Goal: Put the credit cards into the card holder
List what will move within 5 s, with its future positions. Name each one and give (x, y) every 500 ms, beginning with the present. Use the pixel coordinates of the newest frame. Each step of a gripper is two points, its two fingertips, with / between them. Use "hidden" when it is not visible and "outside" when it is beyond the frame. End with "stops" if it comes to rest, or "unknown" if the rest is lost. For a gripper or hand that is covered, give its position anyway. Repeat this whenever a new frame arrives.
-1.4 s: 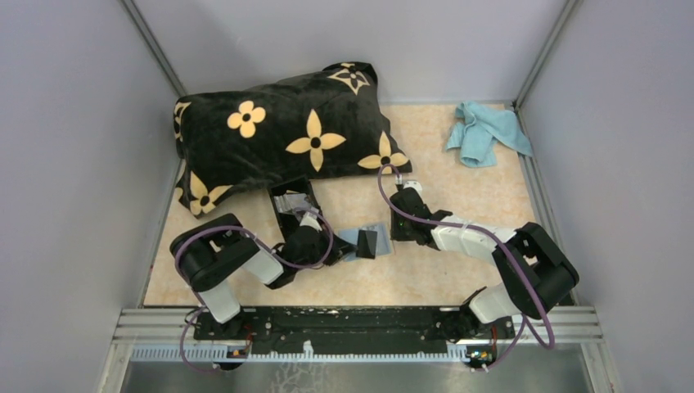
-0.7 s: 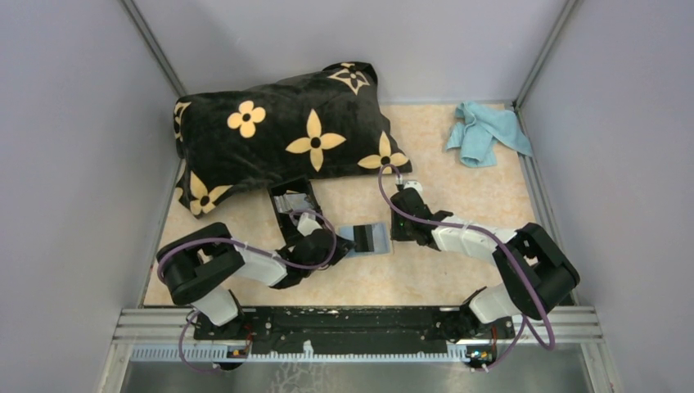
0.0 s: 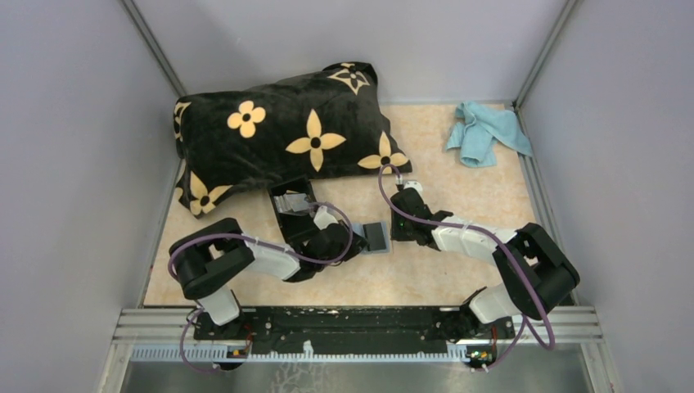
robot's left gripper: (367, 241)/(368, 241) (359, 241)/(370, 236) (356, 234)/(356, 234) (360, 230)/(360, 230) (361, 233)/(361, 233) (366, 233)/(366, 233) (358, 229)/(363, 228) (320, 214)/(335, 208) (284, 238)/(298, 225) (271, 249)/(285, 230) (265, 252)/(278, 232)
robot's right gripper: (391, 233)/(395, 232) (391, 232)/(395, 232) (391, 233)/(395, 232) (391, 233)/(395, 232) (391, 233)/(395, 232) (391, 233)/(395, 232) (391, 233)/(395, 233) (361, 207)/(369, 205) (310, 195)/(320, 190) (287, 199)/(297, 193) (287, 203)/(296, 198)

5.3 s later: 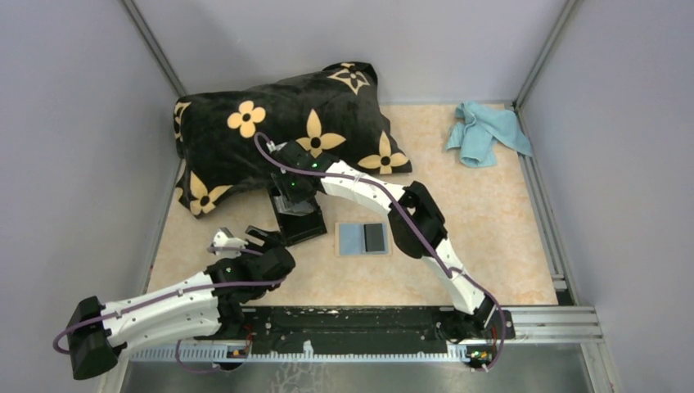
silver credit card: (293, 202) (292, 203) (292, 204) (290, 204) (290, 204) (290, 203) (310, 205) (359, 212) (363, 215) hidden (349, 229)
robot's left gripper: (264, 252)/(277, 232) (264, 253)/(276, 233) (263, 254)/(276, 234) (263, 255)/(276, 235) (263, 254)/(276, 234) (266, 244)/(282, 224) (279, 221)/(299, 207) (308, 219)/(329, 208) (331, 227)/(347, 207) (338, 227)/(350, 204) (344, 223)/(352, 206)
robot's right gripper: (285, 205)/(295, 201) (284, 204)/(292, 201) (282, 203)/(289, 201) (283, 200)/(285, 199) (287, 196)/(287, 196) (300, 192)/(300, 192) (313, 182)/(313, 182) (365, 208)/(365, 208) (370, 214)/(370, 214) (355, 227)/(355, 227) (347, 232)/(347, 232)

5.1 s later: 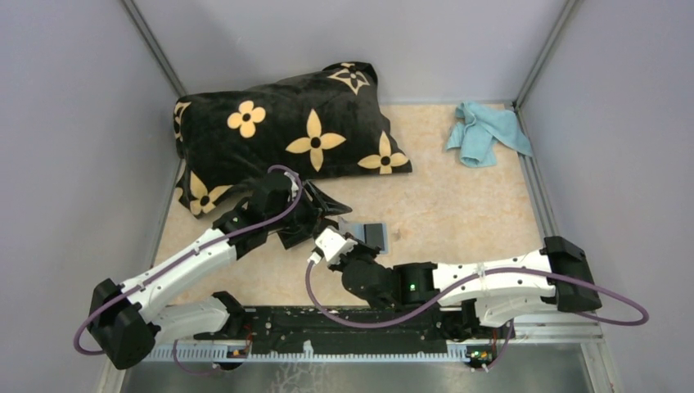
silver credit card: (349, 229) (349, 228) (344, 224) (341, 218) (344, 217) (345, 217) (346, 218) (347, 219) (353, 223) (366, 228) (368, 231)
robot's left gripper: (344, 223)/(350, 209) (347, 223)/(347, 223) (343, 218)/(343, 218) (341, 210)/(341, 210) (345, 209)/(345, 209) (347, 211)/(347, 211) (349, 214)/(349, 214) (344, 215)/(344, 211) (327, 222)/(333, 217) (327, 231)/(329, 230) (332, 238)/(335, 237)
robot's right gripper: (345, 233)/(345, 233) (341, 236)/(341, 236) (346, 245)/(356, 238) (366, 218)/(375, 216) (358, 215)/(364, 215) (353, 219)/(356, 219) (352, 219)/(352, 219) (349, 219)/(349, 219) (357, 217)/(357, 217) (369, 227)/(369, 227) (370, 229)/(370, 229)

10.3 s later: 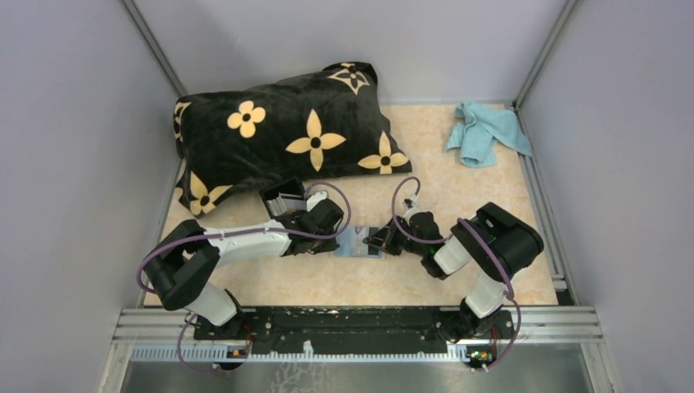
silver credit card: (360, 241) (354, 241) (350, 241) (347, 242) (345, 242) (343, 244) (345, 246) (357, 251) (358, 250) (360, 250) (363, 248)
robot's left gripper: (332, 246)/(333, 246) (333, 246)/(333, 246) (334, 246)/(335, 246) (336, 246)/(336, 246) (333, 251)/(336, 251) (323, 252)/(331, 251) (317, 256)/(326, 255) (321, 255)/(330, 253) (329, 260)/(338, 259) (344, 261)/(353, 260) (349, 259)/(358, 258)
robot's right gripper: (364, 240)/(364, 240) (357, 240)/(357, 240) (348, 239)/(354, 240) (345, 240)/(354, 241) (337, 237)/(346, 237) (336, 236)/(344, 236) (337, 237)/(349, 236) (352, 243)/(365, 241) (364, 237)/(378, 235) (383, 227)/(398, 225) (388, 219)/(402, 217)

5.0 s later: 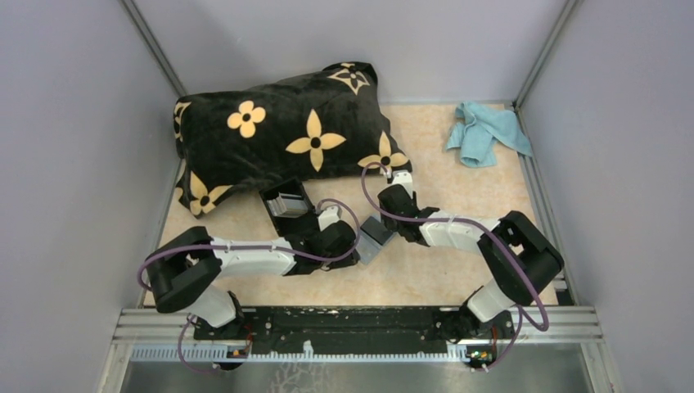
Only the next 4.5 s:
robot's left gripper: (349, 259)/(358, 258) (349, 258)/(358, 257) (340, 254)/(354, 251) (336, 253)/(348, 249) (345, 249)/(355, 246) (351, 247)/(358, 246) (353, 247)/(356, 247) (351, 249)/(354, 249) (345, 253)/(347, 252) (341, 254)/(344, 253)
robot's right gripper: (387, 218)/(402, 217) (390, 212)/(395, 211) (396, 214)/(396, 214) (401, 213)/(401, 213) (396, 213)/(396, 213) (375, 220)/(375, 220) (359, 236)/(361, 236) (352, 243)/(360, 241) (346, 252)/(356, 250) (350, 247)/(361, 244)

